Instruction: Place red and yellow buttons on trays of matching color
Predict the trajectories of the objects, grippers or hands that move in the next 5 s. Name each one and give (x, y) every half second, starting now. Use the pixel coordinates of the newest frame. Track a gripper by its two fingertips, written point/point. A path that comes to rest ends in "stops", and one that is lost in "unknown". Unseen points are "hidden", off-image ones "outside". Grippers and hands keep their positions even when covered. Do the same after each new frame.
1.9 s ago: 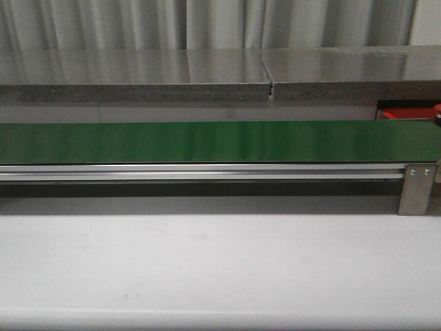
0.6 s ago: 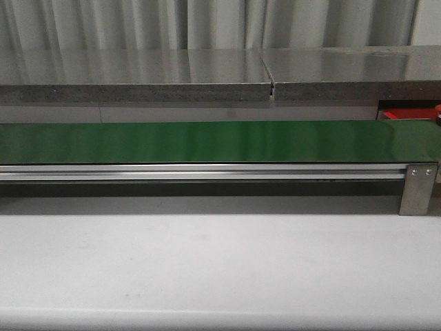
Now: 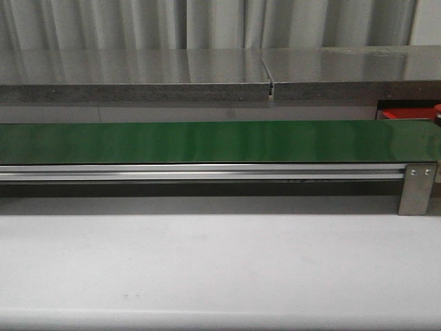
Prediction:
yellow push button: hidden hidden hidden hidden (1, 134) (10, 128) (21, 124) (42, 124) (63, 124) (81, 124) (101, 124)

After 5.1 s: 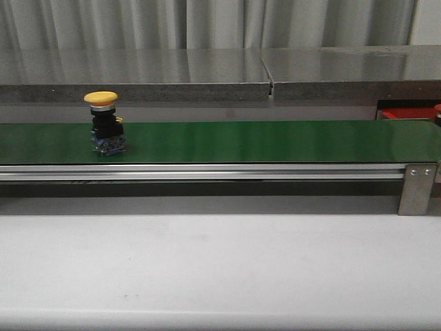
yellow push button: (105, 123) (128, 123) (148, 123) (169, 123) (189, 123) (209, 123) (229, 123) (249, 123) (270, 123) (291, 122) (312, 122)
red push button: hidden hidden hidden hidden hidden (5, 135) (16, 129) (28, 123) (48, 123) (68, 122) (88, 122)

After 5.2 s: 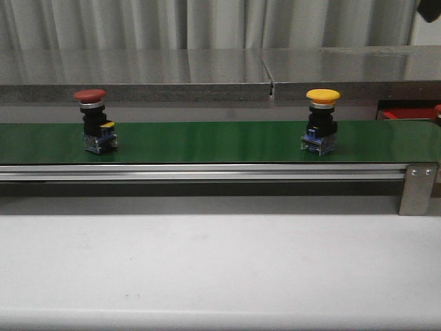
yellow push button: (320, 122) (342, 122) (360, 117) (375, 107) (396, 85) hidden hidden hidden hidden hidden hidden
red push button: (96, 122) (116, 122) (136, 121) (156, 121) (177, 121) (199, 121) (220, 121) (239, 121) (257, 121) (276, 121) (298, 120)
robot's right gripper: outside (345, 39)/(393, 42) (346, 87)/(391, 85) (359, 100)/(387, 98) (399, 50)/(430, 49) outside outside outside outside outside outside

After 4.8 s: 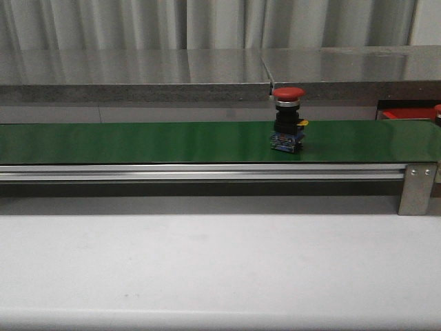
red push button: (288, 121) (312, 120) (333, 120) (354, 119) (374, 118) (387, 112) hidden hidden hidden hidden hidden
robot's right gripper: outside outside (412, 63)/outside (352, 99)/(387, 92) (346, 112)/(367, 108) (370, 88)/(394, 86) outside outside outside outside (440, 113)/outside

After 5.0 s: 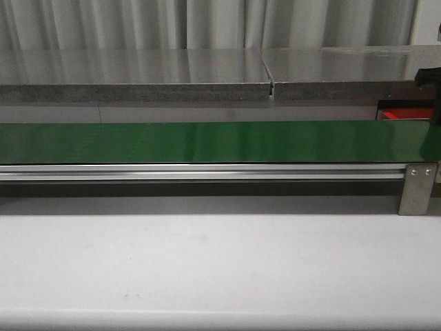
robot's right gripper: (440, 113)/outside outside outside outside outside outside outside outside stops

